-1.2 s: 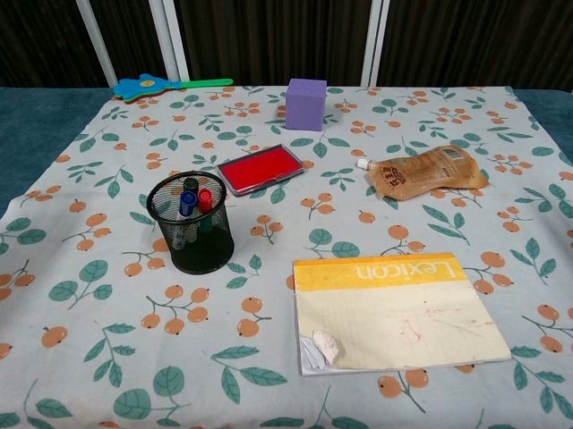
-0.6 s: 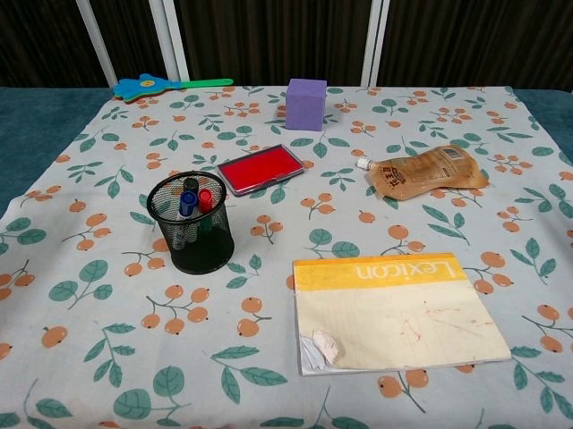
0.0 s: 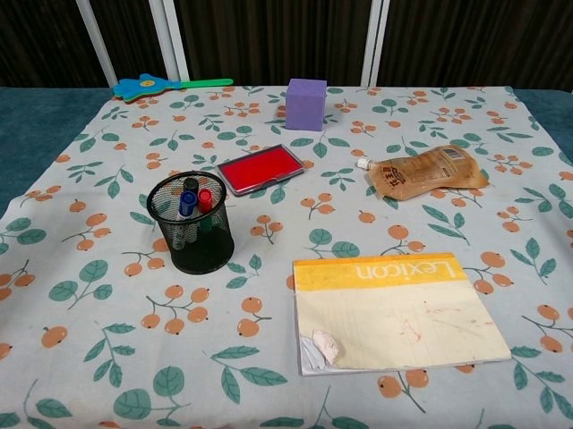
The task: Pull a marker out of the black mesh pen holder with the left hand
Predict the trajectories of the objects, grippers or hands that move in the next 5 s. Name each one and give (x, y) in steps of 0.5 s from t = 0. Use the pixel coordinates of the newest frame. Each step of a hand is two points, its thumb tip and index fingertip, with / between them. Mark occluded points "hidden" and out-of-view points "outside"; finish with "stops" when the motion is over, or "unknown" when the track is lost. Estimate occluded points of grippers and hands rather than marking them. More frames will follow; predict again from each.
white marker with black cap: (192, 211) (192, 211) (192, 211) (192, 211) (192, 211) (192, 211) (192, 211) (190, 213) (191, 214) (185, 187) (132, 107)
left robot hand: outside outside (39, 133)/(85, 72) (133, 171)/(169, 125) (162, 189)/(191, 156) (173, 203)/(195, 179) (181, 203)/(196, 187) (181, 206)/(194, 189) (181, 204)/(194, 190) (175, 174)/(185, 164) (115, 93)/(124, 80)

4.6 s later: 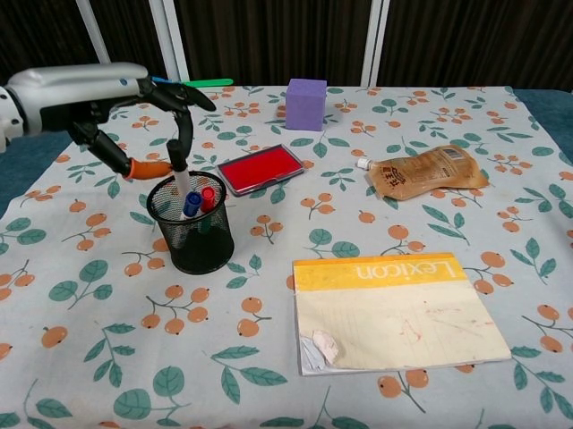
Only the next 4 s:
white marker with black cap: (184, 181) (119, 88) (83, 121) (119, 145) (154, 156) (158, 190) (147, 232) (142, 248) (142, 248)
left robot hand: (173, 167)/(183, 157) (100, 74)/(110, 61) (65, 109)/(73, 98) (105, 135)/(112, 126) (142, 147)/(149, 138) (137, 169)/(150, 153) (65, 143)/(97, 102) outside outside

